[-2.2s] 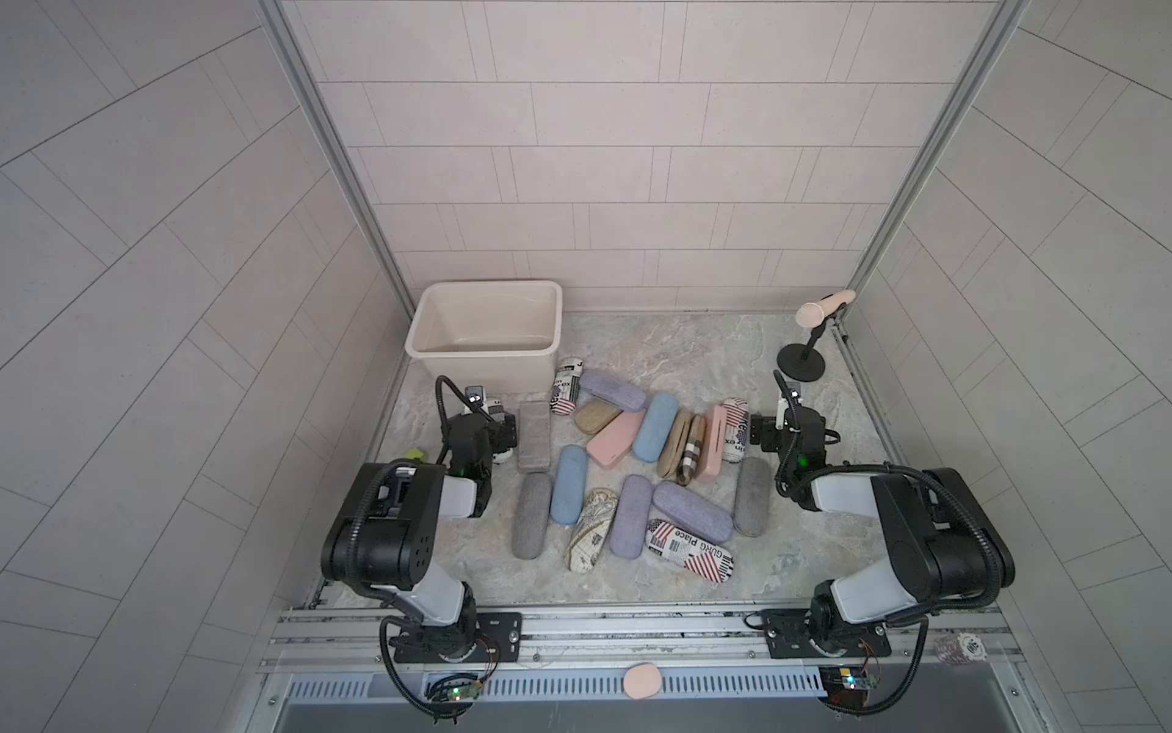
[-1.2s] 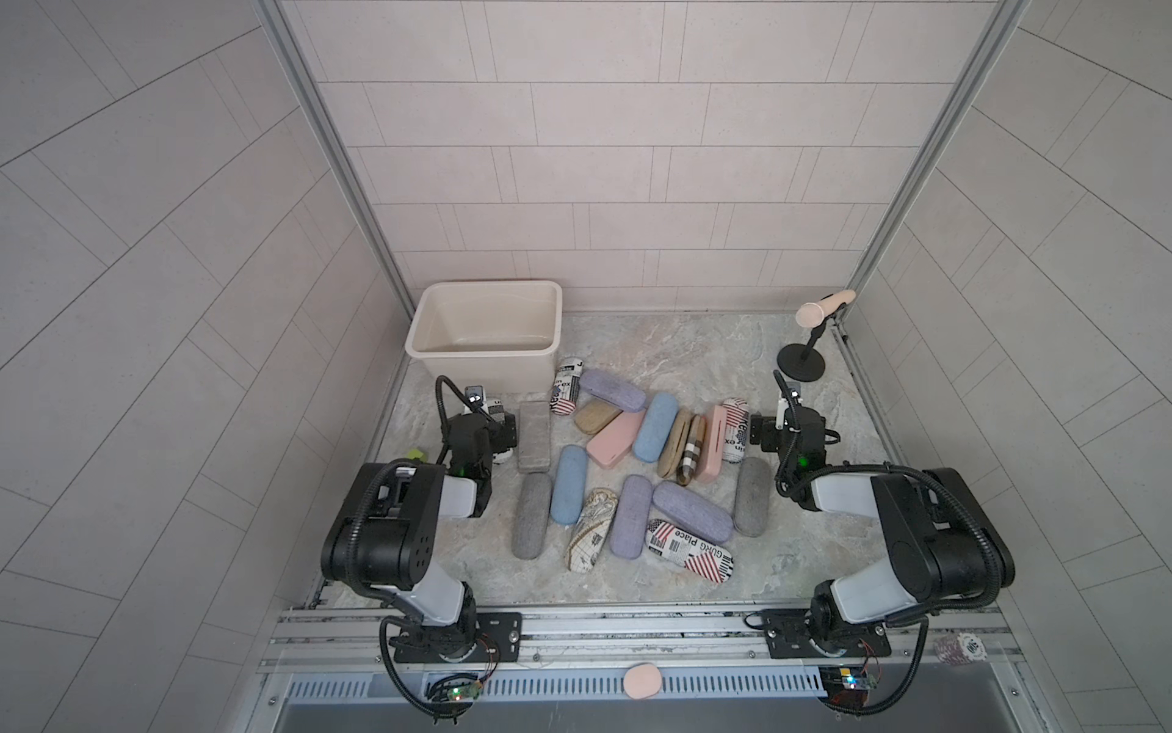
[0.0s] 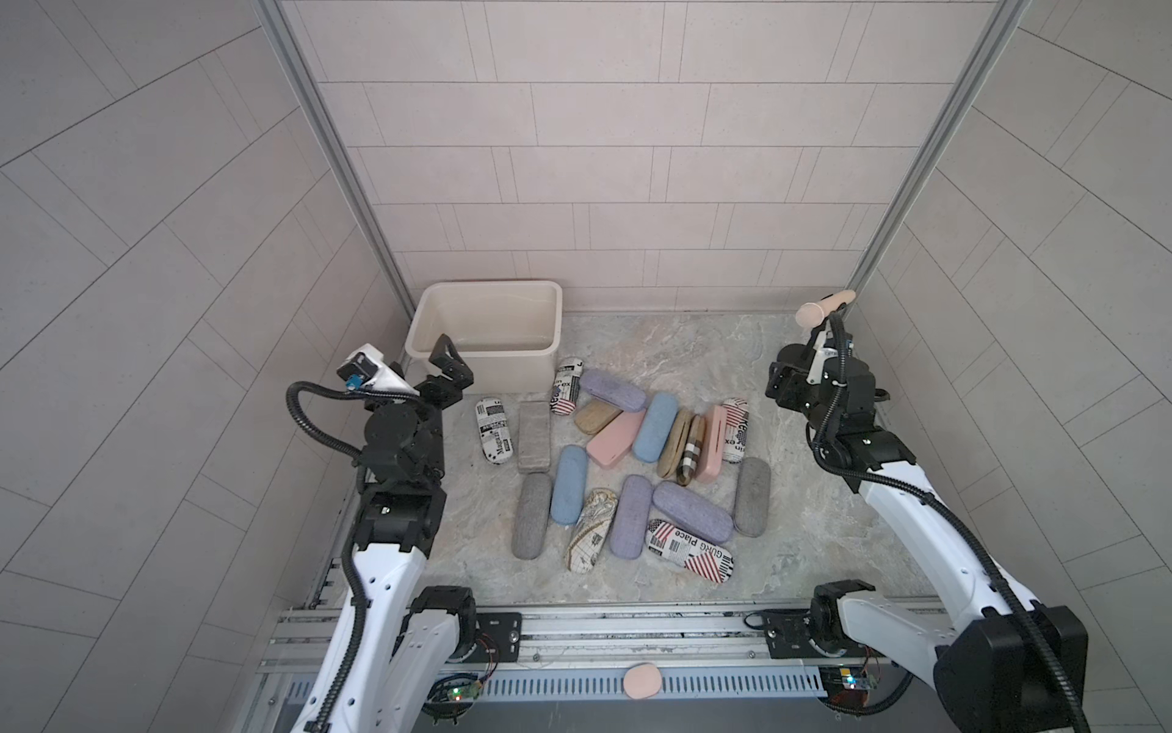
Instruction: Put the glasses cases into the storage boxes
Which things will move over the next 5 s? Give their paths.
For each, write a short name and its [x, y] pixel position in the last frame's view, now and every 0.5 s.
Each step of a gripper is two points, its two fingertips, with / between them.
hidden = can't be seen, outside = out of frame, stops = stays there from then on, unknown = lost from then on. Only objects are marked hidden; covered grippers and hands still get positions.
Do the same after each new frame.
cream storage box: [487, 334] [487, 334] [487, 334] [497, 332] [512, 331] [528, 329] [539, 328] [537, 330] [527, 334] stops
flag-print glasses case: [568, 385] [568, 385] [568, 385] [572, 386] [580, 389] [588, 391] [596, 391] stops
left gripper: [425, 354]/[445, 339] [413, 312]/[434, 302] [410, 323]/[434, 315] [419, 334]/[441, 327] [433, 340]/[452, 334] [447, 346]/[463, 342] [457, 345]/[472, 341] [452, 342]/[470, 338] [434, 341]/[458, 337] [444, 420]/[475, 415] [469, 438]/[503, 434]
right gripper: [773, 368]/[797, 365] [734, 397]/[759, 395] [721, 409]/[747, 407] [720, 411]/[746, 409] [721, 411]/[746, 410] [721, 412]/[747, 410] [723, 412]/[748, 410] [721, 411]/[747, 409] [718, 409]/[744, 407] [697, 431]/[721, 425] [694, 439]/[717, 432]

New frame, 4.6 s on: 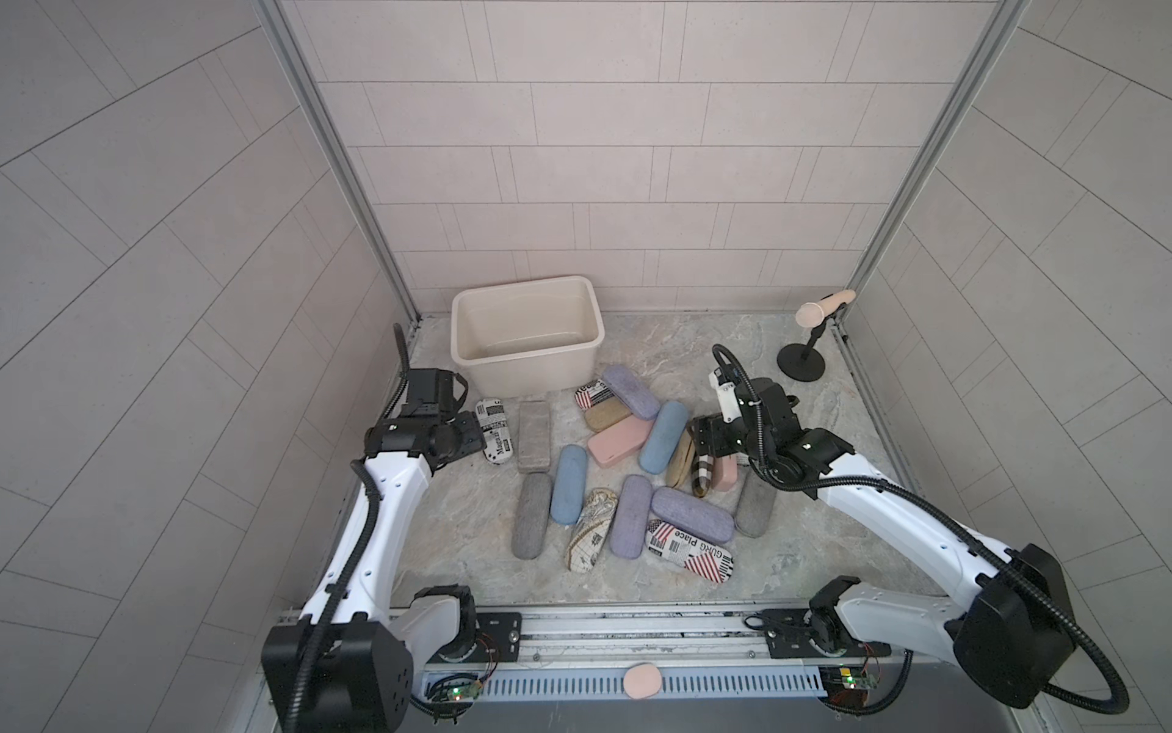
newspaper-print glasses case: [493, 431] [493, 431] [493, 431] [491, 433] [488, 435] [502, 413] [531, 330] [560, 310] [569, 322] [572, 336] [575, 345]
left gripper: [449, 440]/[480, 434] [474, 438]/[509, 434] [473, 435]/[513, 432] [472, 434]/[511, 433] [472, 435]/[505, 435] [487, 415]/[518, 415] [516, 333]/[548, 333] [545, 312]/[575, 312] [554, 323]/[583, 323] [555, 330]/[585, 330] [527, 319]/[561, 318]

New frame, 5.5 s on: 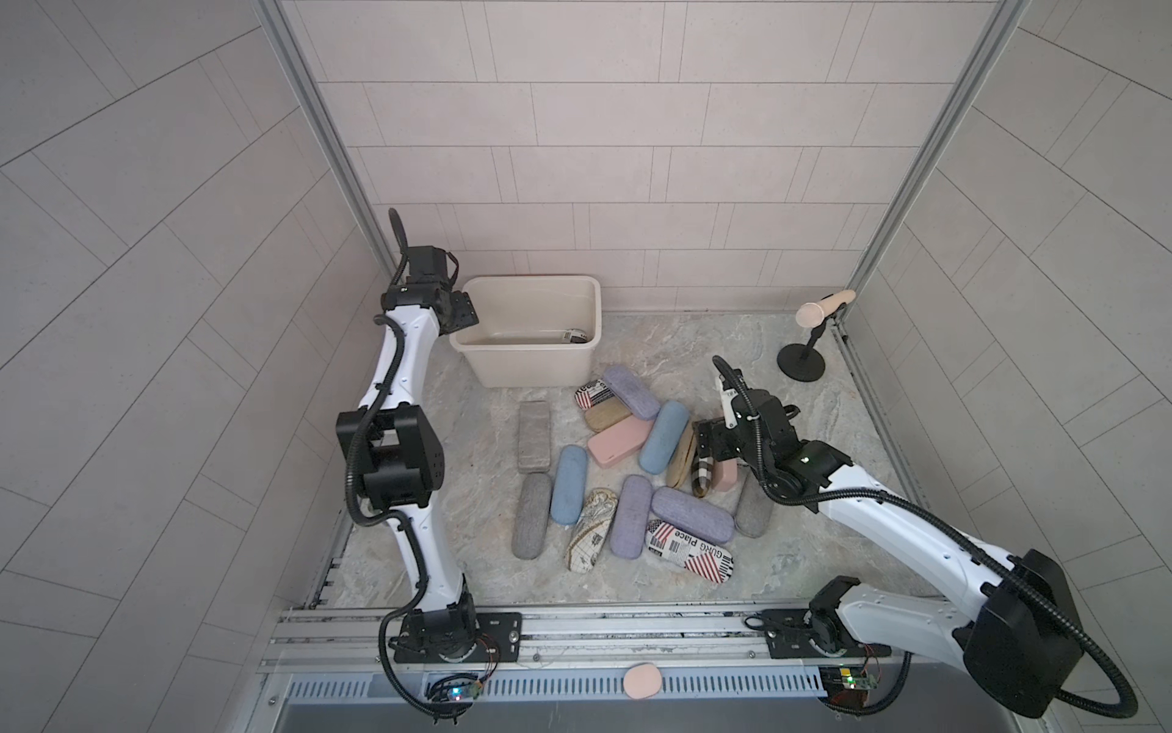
grey rectangular glasses case: [533, 434] [533, 434] [533, 434] [533, 434] [533, 434] [536, 435] [539, 436] [537, 432] [543, 417] [544, 379] [524, 338]
left gripper: [445, 319]/[472, 313] [458, 335]/[472, 332] [453, 361]/[468, 358] [480, 374]/[509, 373] [512, 421]/[548, 423] [520, 434]/[556, 436] [521, 436]/[558, 439] [520, 430]/[556, 434] [526, 416]/[561, 420] [527, 380]/[562, 384] [508, 339]/[543, 339]
right gripper: [698, 440]/[721, 432] [698, 440]/[721, 432] [696, 441]/[720, 434] [696, 443]/[720, 436] [659, 467]/[682, 452] [652, 471]/[674, 455] [655, 470]/[677, 453] [656, 468]/[678, 451] [651, 470]/[673, 454] stops

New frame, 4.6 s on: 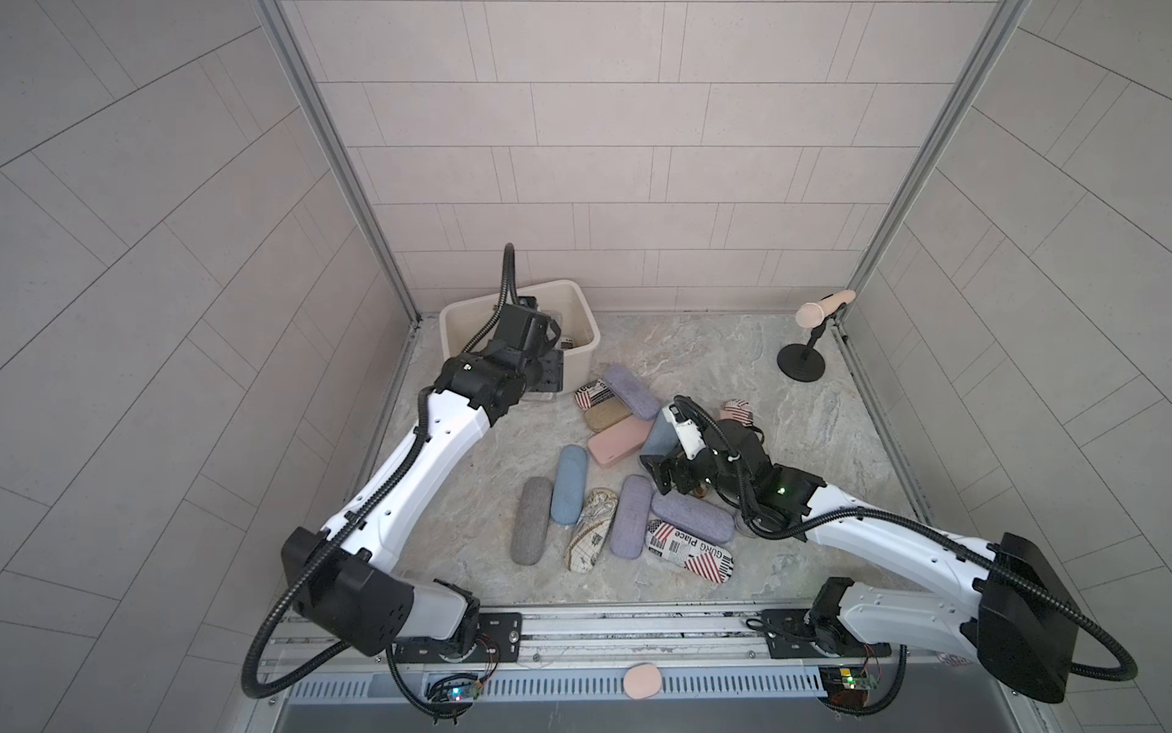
grey rectangular glasses case: [542, 365] [520, 332] [533, 334] [540, 349] stops
left gripper: [526, 366]/[560, 370] [504, 332]/[538, 332] [518, 335]/[551, 335] [525, 348]/[558, 348] [522, 342]/[561, 342] [516, 310]/[554, 308] [502, 371]/[539, 371] [503, 440]/[539, 440] [509, 499]/[548, 501] [516, 517]/[555, 511] [515, 517]/[553, 511]

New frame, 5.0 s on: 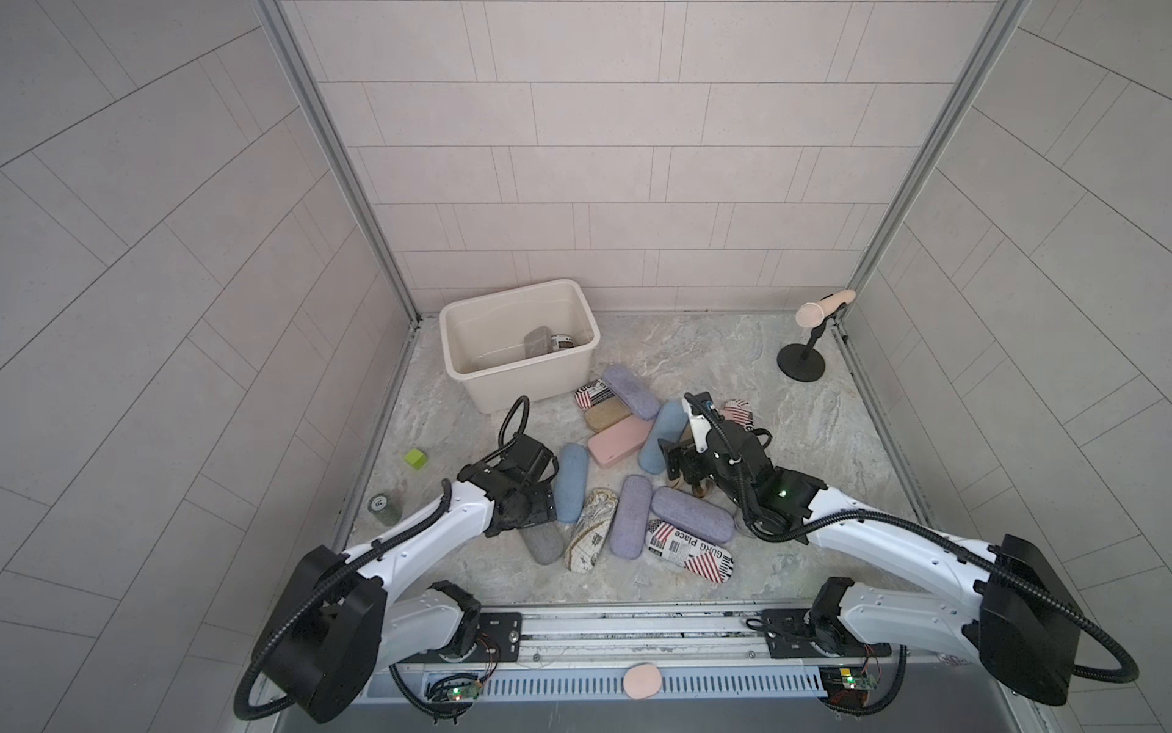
grey oval glasses case: [537, 522] [534, 523] [529, 530] [524, 519] [530, 421] [516, 341] [522, 332] [518, 351] [518, 358] stops
left gripper: [515, 517]/[553, 511] [513, 519]/[552, 515] [511, 526]/[549, 526] [506, 514]/[544, 514] [513, 412]/[550, 416] [500, 335]/[535, 336] [507, 328]/[538, 328] [503, 345]/[534, 343] [502, 348]/[538, 346] [501, 332]/[539, 330] [511, 347]/[550, 347]
right gripper: [663, 458]/[685, 443] [663, 459]/[685, 445] [663, 460]/[685, 445] [662, 461]/[684, 446] [644, 475]/[666, 459] stops

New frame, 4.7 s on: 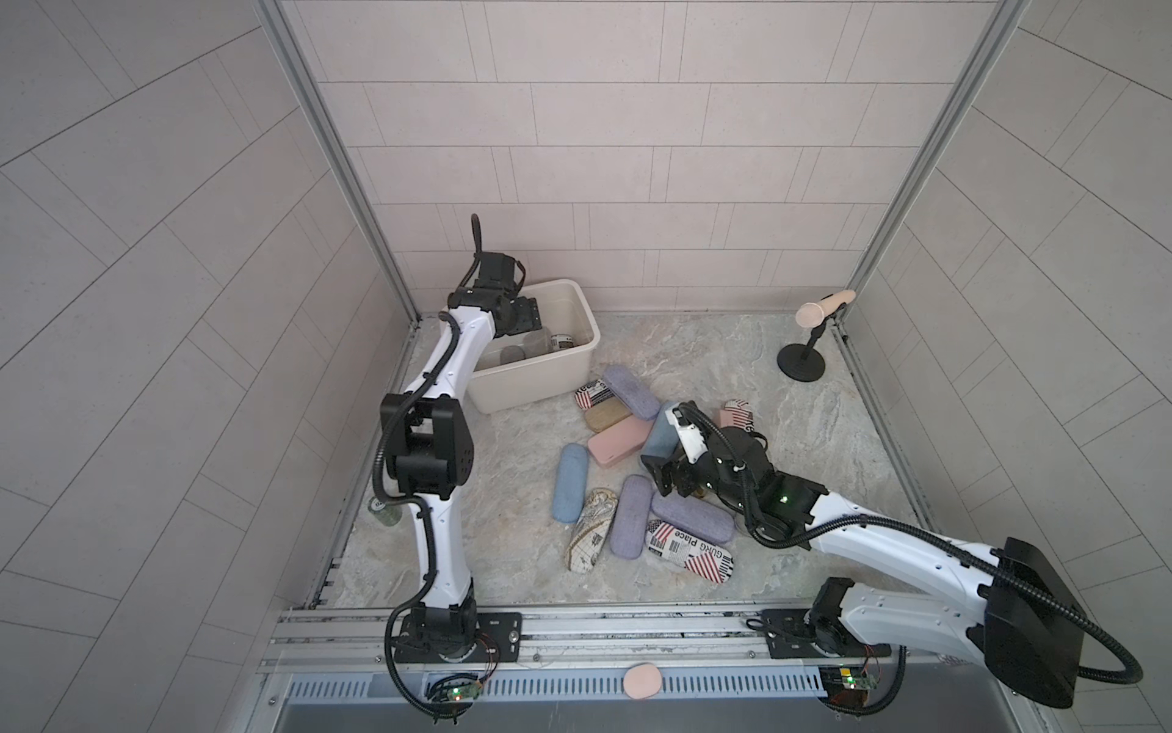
blue glasses case: [569, 484] [569, 484] [569, 484] [570, 484] [573, 484] [571, 482] [568, 473] [565, 454] [559, 427] [540, 384] [498, 332]
left gripper: [500, 321]/[538, 319] [519, 365]/[557, 365] [538, 408]/[576, 412] [553, 449]/[592, 455] [555, 478]/[596, 485] [555, 480]/[591, 487] [552, 472]/[588, 479] [549, 456]/[585, 461] [542, 432]/[579, 436] [522, 390]/[559, 393] [482, 334]/[516, 335]

